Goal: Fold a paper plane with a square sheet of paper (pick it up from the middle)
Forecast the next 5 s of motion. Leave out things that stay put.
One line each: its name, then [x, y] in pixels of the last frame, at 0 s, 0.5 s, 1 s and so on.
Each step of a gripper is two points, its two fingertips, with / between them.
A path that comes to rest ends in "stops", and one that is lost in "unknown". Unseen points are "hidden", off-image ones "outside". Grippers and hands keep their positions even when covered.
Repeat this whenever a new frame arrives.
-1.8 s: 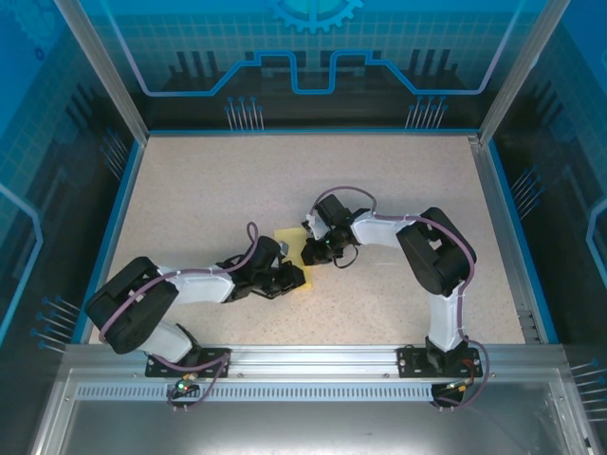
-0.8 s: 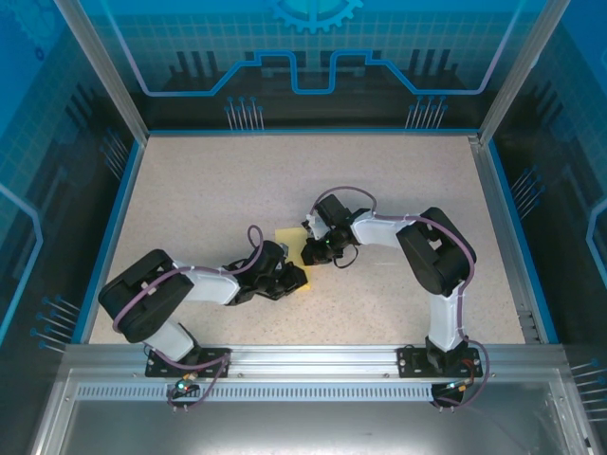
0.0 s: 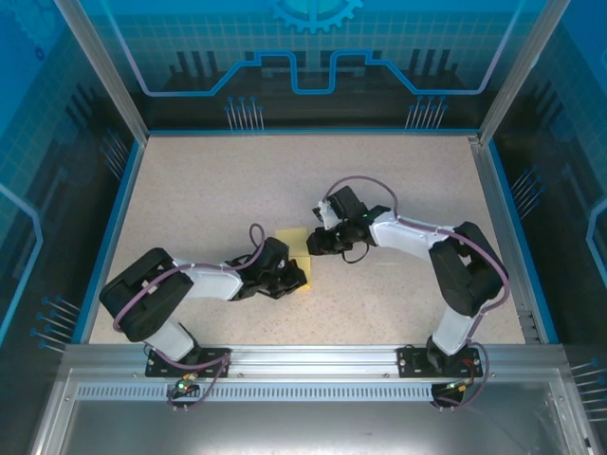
robot's left gripper: [304, 283]/[305, 282] [304, 283]/[305, 282] [299, 275]/[301, 273] [292, 268]/[294, 267] stops
robot's right gripper: [309, 251]/[314, 251] [305, 264]/[308, 264] [303, 265]/[306, 265] [303, 265]/[306, 265] [303, 265]/[305, 264] [305, 273]/[307, 272] [306, 284]/[308, 283] [303, 283]/[305, 282] [304, 281]/[306, 281] [305, 284]/[307, 284] [311, 289]/[313, 289]

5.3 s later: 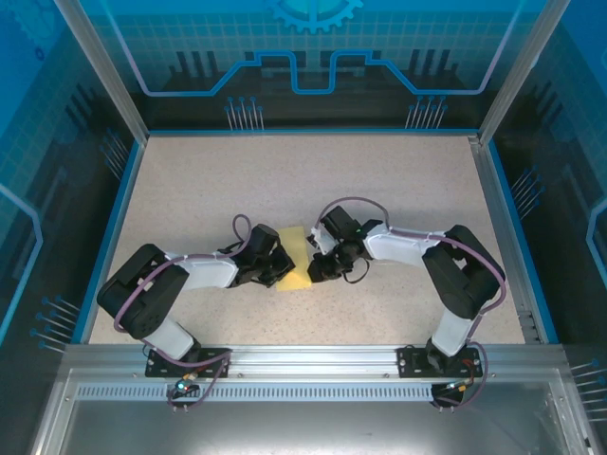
robot's left gripper: [290, 269]/[291, 268] [290, 269]/[291, 268] [291, 271]/[292, 270] [284, 264]/[285, 263] [265, 254]/[266, 252] [283, 256]/[284, 255] [283, 260]/[283, 260] [283, 260]/[284, 260] [283, 260]/[284, 259] [283, 260]/[283, 259] [278, 252]/[285, 246]
robot's right gripper: [311, 280]/[313, 280] [305, 279]/[307, 278] [305, 279]/[307, 278] [304, 278]/[306, 277] [305, 278]/[306, 277] [305, 278]/[306, 277] [304, 277]/[305, 277] [290, 269]/[292, 268] [292, 272]/[293, 272] [308, 286]/[309, 286] [308, 265]/[313, 264]

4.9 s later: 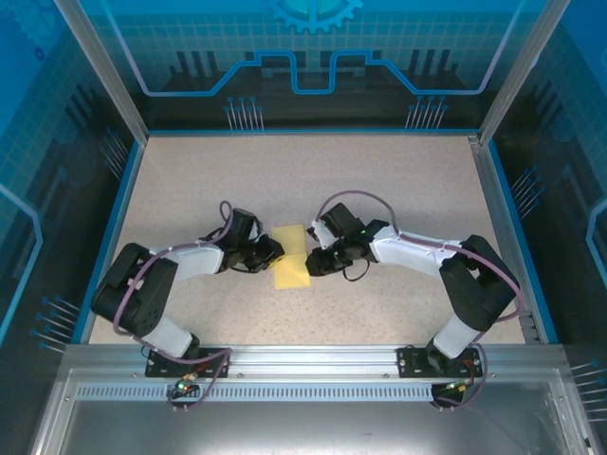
yellow sheet of paper: [290, 256] [290, 256] [290, 256] [291, 256] [292, 256] [292, 256] [289, 248] [285, 238] [282, 227] [286, 229] [294, 234]
robot's left gripper: [279, 258]/[283, 255] [266, 264]/[277, 252] [270, 271]/[281, 260] [277, 268]/[287, 258] [281, 265]/[289, 258] [286, 258]/[290, 254] [286, 255]/[287, 255] [271, 215]/[272, 215] [287, 227]/[287, 227] [300, 238]/[302, 239] [309, 238]/[326, 243]
robot's right gripper: [310, 271]/[313, 270] [299, 257]/[304, 256] [296, 259]/[301, 258] [298, 258]/[303, 258] [299, 257]/[304, 258] [299, 257]/[304, 258] [304, 243]/[314, 245] [353, 225]/[378, 231] [381, 227]/[407, 238] [392, 229]/[417, 243] [385, 235]/[410, 247]

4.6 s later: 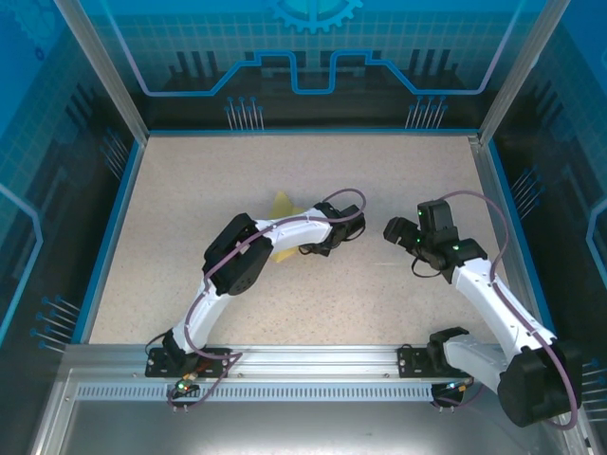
yellow sheet of paper: [287, 229] [295, 235] [302, 239] [302, 239] [299, 242] [296, 248] [296, 254] [296, 258] [297, 258] [298, 258] [302, 258]
robot's left gripper: [301, 240]/[305, 242] [313, 231]/[333, 235] [264, 232]/[286, 224] [278, 242]/[289, 237] [291, 239]/[300, 234] [284, 263]/[293, 258] [282, 267]/[290, 261] [282, 267]/[289, 261] [282, 267]/[290, 260] [282, 267]/[290, 260] [288, 256]/[296, 250]
robot's right gripper: [392, 230]/[417, 243] [379, 236]/[404, 246] [311, 246]/[331, 252] [309, 246]/[325, 252] [312, 248]/[328, 254] [310, 256]/[326, 261] [306, 277]/[318, 282] [303, 281]/[312, 285] [300, 281]/[308, 284] [299, 280]/[304, 282] [315, 281]/[315, 281]

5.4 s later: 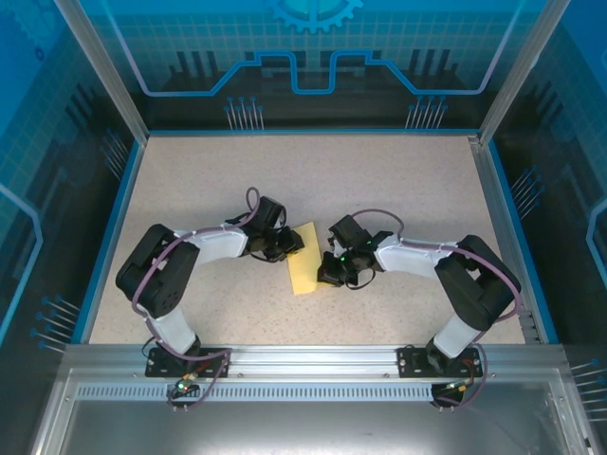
robot's left gripper: [296, 251]/[301, 248] [293, 253]/[299, 249] [292, 254]/[298, 250] [292, 254]/[298, 251] [290, 245]/[295, 243] [290, 249]/[295, 246] [290, 248]/[295, 245] [290, 248]/[295, 245] [290, 248]/[295, 245] [290, 248]/[295, 245] [270, 233]/[275, 229]
robot's right gripper: [320, 282]/[320, 282] [317, 278]/[322, 280] [321, 280]/[321, 280] [304, 266]/[304, 266] [301, 265]/[301, 265] [298, 265]/[299, 266] [297, 265]/[298, 265] [297, 266]/[297, 266] [297, 265]/[298, 265] [296, 264]/[298, 265] [289, 262]/[298, 265]

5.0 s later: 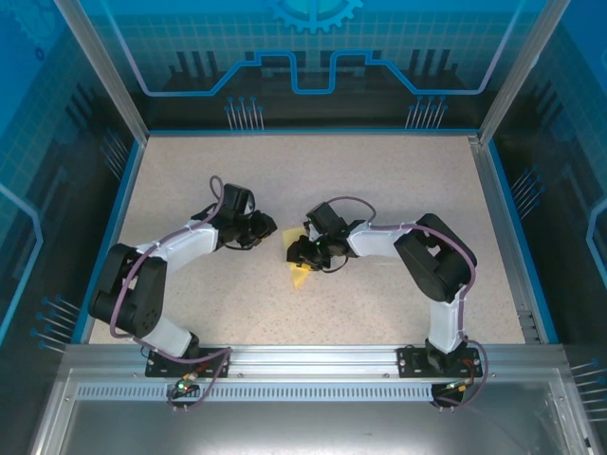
robot's left gripper: [269, 234]/[274, 229] [271, 240]/[276, 236] [288, 253]/[289, 252] [290, 261]/[291, 260] stops
robot's right gripper: [289, 262]/[298, 265] [293, 264]/[298, 265] [297, 265]/[297, 265] [297, 265]/[297, 265] [297, 265]/[297, 265] [291, 273]/[291, 273] [292, 282]/[292, 282] [295, 286]/[295, 286] stops

